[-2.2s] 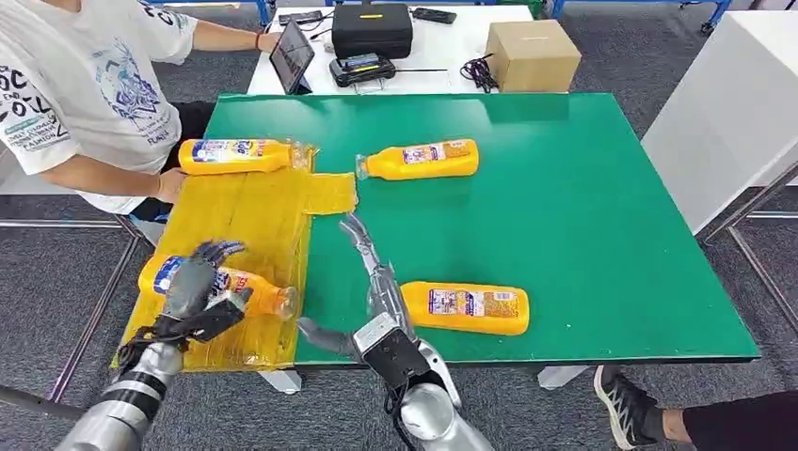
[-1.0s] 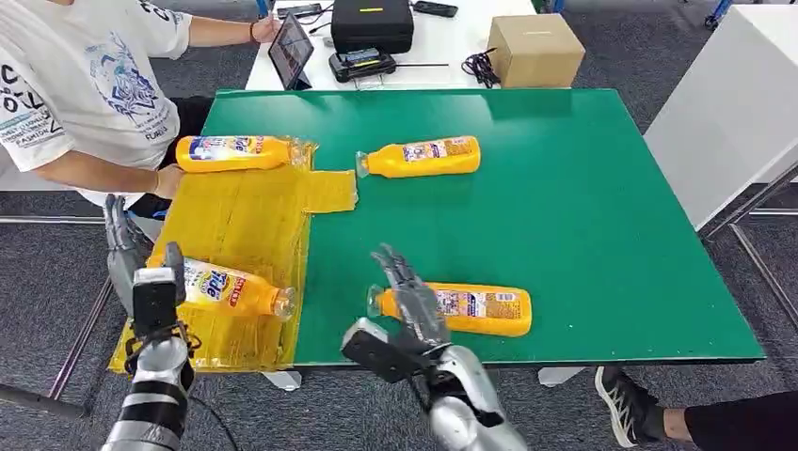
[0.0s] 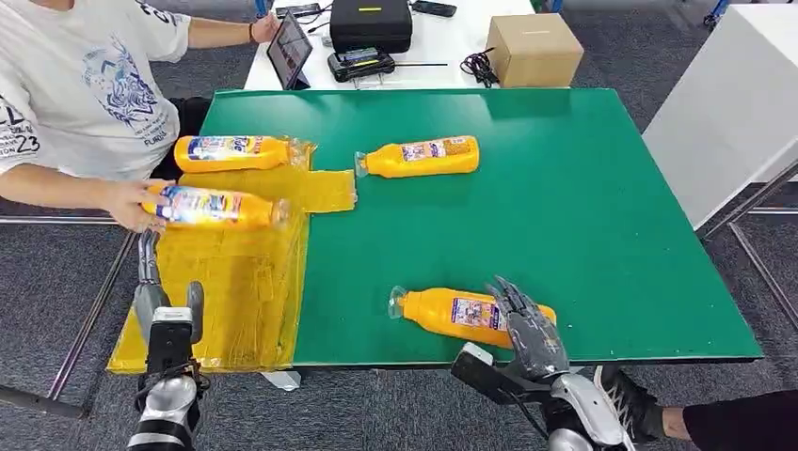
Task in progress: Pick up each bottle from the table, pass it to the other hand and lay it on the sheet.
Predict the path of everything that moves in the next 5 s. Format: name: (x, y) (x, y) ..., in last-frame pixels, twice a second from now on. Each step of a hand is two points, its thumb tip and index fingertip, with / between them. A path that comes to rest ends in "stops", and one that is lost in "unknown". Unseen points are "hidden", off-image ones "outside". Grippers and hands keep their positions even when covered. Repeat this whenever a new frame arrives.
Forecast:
orange detergent bottle: (213, 207) (219, 197) (225, 187) (228, 181) stops
left robot hand: (196, 283)/(151, 229) (205, 280)/(164, 228) (214, 278)/(178, 226) (226, 272)/(194, 222) (243, 266)/(216, 217) (261, 264)/(239, 217) (267, 262)/(247, 214) (271, 259)/(251, 212) (274, 259)/(254, 213) (270, 264)/(250, 217) (266, 268)/(246, 221)
right robot hand: (473, 354)/(487, 287) (496, 345)/(510, 276) (520, 337)/(532, 266) (530, 332)/(537, 261) (522, 315)/(521, 247) (514, 278)/(510, 217) (516, 264)/(503, 203) (490, 264)/(465, 198) (473, 289)/(439, 227) (482, 308)/(456, 246) (492, 327)/(473, 266)
human hand on the left: (173, 183)/(168, 203) (168, 164)/(168, 182) (163, 146)/(167, 161) (161, 137)/(170, 149) (161, 137)/(171, 147) (155, 131)/(165, 142) (173, 162)/(170, 182) (171, 167)/(171, 191) stops

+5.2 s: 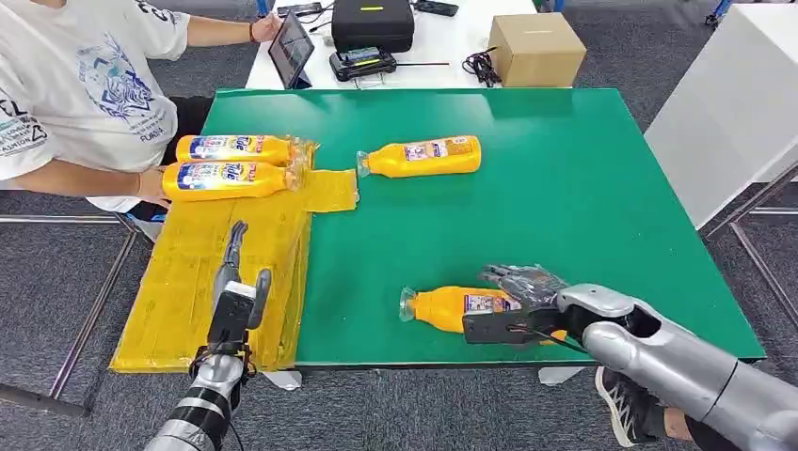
orange detergent bottle: (487, 314) (487, 315) (487, 316) (486, 324) (486, 324) (477, 324) (461, 317) (420, 293) (474, 247) (486, 247) (406, 266)
left robot hand: (264, 270)/(244, 223) (267, 270)/(247, 223) (269, 270)/(249, 223) (269, 269)/(249, 222) (269, 268)/(249, 222) (271, 269)/(253, 223) (273, 270)/(254, 223) (271, 276)/(252, 228) (253, 275)/(245, 232) (289, 286)/(284, 231) (351, 315)/(331, 238)
right robot hand: (496, 335)/(480, 274) (499, 339)/(486, 283) (503, 344)/(493, 293) (515, 350)/(507, 300) (516, 350)/(510, 301) (512, 349)/(508, 305) (495, 344)/(499, 298) (456, 340)/(462, 288) (453, 305)/(505, 268) (449, 305)/(511, 279) (390, 328)/(438, 290)
human hand on the right: (279, 17)/(284, 25) (279, 17)/(284, 25) (279, 17)/(284, 25) (279, 17)/(284, 25) (279, 17)/(284, 25) (277, 27)/(282, 33) stops

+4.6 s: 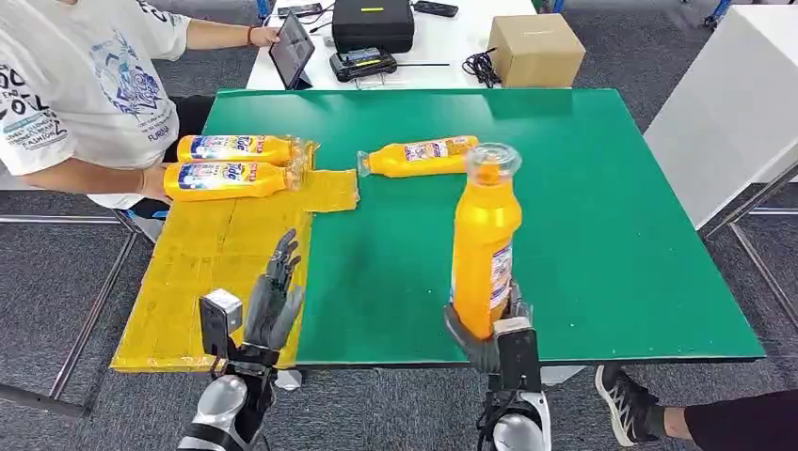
orange detergent bottle: (485, 249) (387, 270) (355, 280) (324, 289) (316, 288) (307, 286) (281, 271) (239, 248) (241, 253) (227, 258) (214, 270)
orange detergent bottle: (421, 157) (421, 157) (421, 157) (421, 157) (421, 157) (421, 157) (421, 157) (421, 157) (421, 157) (426, 171) (446, 235)
left robot hand: (299, 289)/(294, 230) (364, 321)/(340, 240) (358, 323)/(329, 255) (352, 325)/(318, 270) (346, 318)/(316, 268) (340, 310)/(313, 267) (320, 284)/(289, 249) (276, 264)/(237, 231) (251, 280)/(251, 215) (243, 281)/(247, 226) (239, 290)/(239, 242)
right robot hand: (448, 308)/(510, 283) (375, 333)/(420, 292) (362, 341)/(393, 294) (349, 350)/(367, 297) (341, 347)/(355, 291) (333, 343)/(344, 286) (331, 337)/(351, 280) (352, 309)/(376, 247) (372, 296)/(380, 221) (338, 308)/(371, 218) (306, 326)/(350, 225)
human hand on the left: (172, 164)/(172, 192) (172, 164)/(172, 192) (172, 164)/(172, 192) (172, 164)/(172, 192) (172, 164)/(172, 192) (172, 164)/(172, 192) (172, 164)/(172, 192) (170, 152)/(171, 177) (203, 117)/(211, 120) (374, 179)/(399, 151) (375, 227)/(404, 226)

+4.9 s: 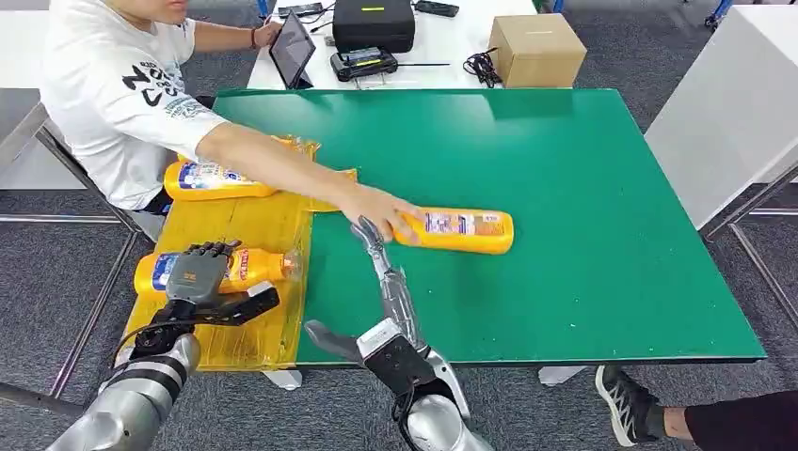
orange detergent bottle: (213, 270) (217, 269) (221, 267) (222, 268) (218, 270) (219, 271) (221, 218) (223, 209) stops
orange detergent bottle: (446, 229) (443, 260) (439, 291) (436, 309) (436, 309) (436, 309) (436, 309) (436, 309) (436, 309) (431, 302) (428, 299)
left robot hand: (238, 292)/(238, 243) (242, 286)/(240, 239) (247, 280)/(242, 234) (245, 271)/(236, 226) (234, 256)/(219, 210) (173, 231)/(131, 187) (130, 232)/(60, 184) (196, 250)/(106, 207) (236, 250)/(153, 198) (250, 249)/(173, 195) (264, 243)/(191, 188)
right robot hand: (307, 325)/(352, 224) (304, 329)/(344, 229) (301, 333)/(337, 233) (300, 335)/(333, 236) (300, 335)/(332, 238) (326, 336)/(350, 241) (388, 324)/(407, 252) (449, 325)/(468, 264) (455, 326)/(470, 269) (445, 321)/(452, 261) (436, 322)/(429, 260)
human hand on the left: (390, 239)/(420, 237) (314, 178)/(337, 182) (237, 117)/(253, 127) (183, 107)/(189, 123) (163, 176)/(153, 195) (163, 227)/(150, 247) (165, 216)/(168, 240) (142, 187)/(160, 234) (175, 162)/(168, 186) (174, 171)/(167, 193) (173, 175)/(166, 196)

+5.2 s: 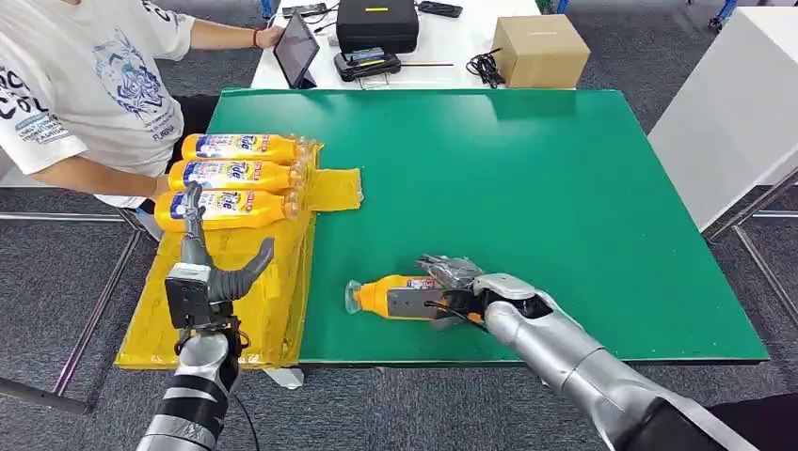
orange detergent bottle: (428, 299) (420, 284) (434, 258) (457, 241) (433, 261) (358, 279) (327, 283) (313, 285) (297, 283) (278, 269) (259, 254)
left robot hand: (269, 239)/(197, 184) (273, 245)/(202, 191) (279, 255)/(213, 201) (302, 276)/(256, 216) (340, 302)/(320, 231) (354, 318)/(330, 259) (353, 318)/(342, 248) (341, 309)/(330, 241) (322, 291)/(314, 245) (305, 272)/(284, 234) (288, 252)/(255, 224)
right robot hand: (433, 324)/(419, 262) (417, 311)/(414, 254) (424, 290)/(443, 238) (445, 278)/(485, 230) (426, 302)/(461, 252) (368, 331)/(387, 265) (341, 333)/(355, 264) (327, 333)/(339, 267) (311, 329)/(324, 269) (321, 317)/(345, 251) (331, 305)/(366, 234)

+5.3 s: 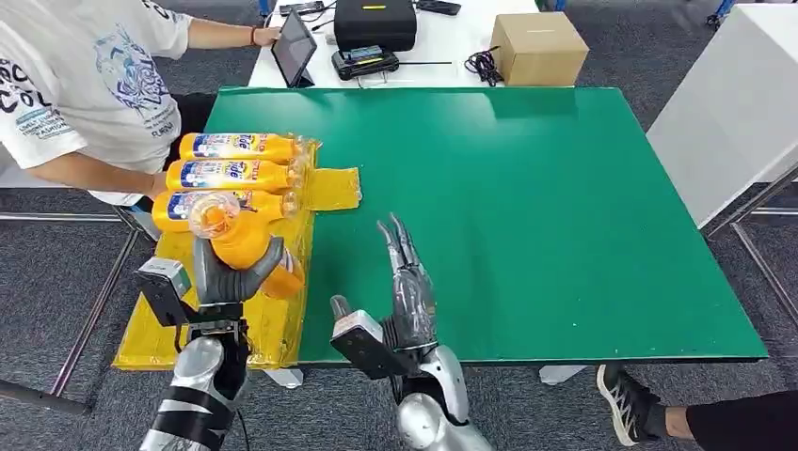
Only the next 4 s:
orange detergent bottle: (248, 245) (228, 252) (207, 258) (205, 274) (205, 279) (209, 282) stops
left robot hand: (278, 240)/(237, 218) (259, 259)/(243, 221) (241, 277)/(248, 223) (243, 295)/(251, 247) (245, 301)/(256, 255) (258, 308)/(264, 253) (269, 314)/(272, 250) (263, 306)/(270, 252) (264, 292)/(256, 237)
right robot hand: (337, 298)/(379, 223) (354, 290)/(387, 212) (372, 283)/(394, 201) (372, 282)/(391, 201) (370, 282)/(387, 201) (363, 283)/(377, 200) (355, 282)/(365, 200) (352, 282)/(361, 203) (349, 284)/(359, 206)
human hand on the left: (168, 174)/(162, 196) (168, 173)/(162, 195) (168, 172)/(162, 194) (209, 75)/(218, 85) (267, 65)/(282, 68) (275, 76)/(292, 74) stops

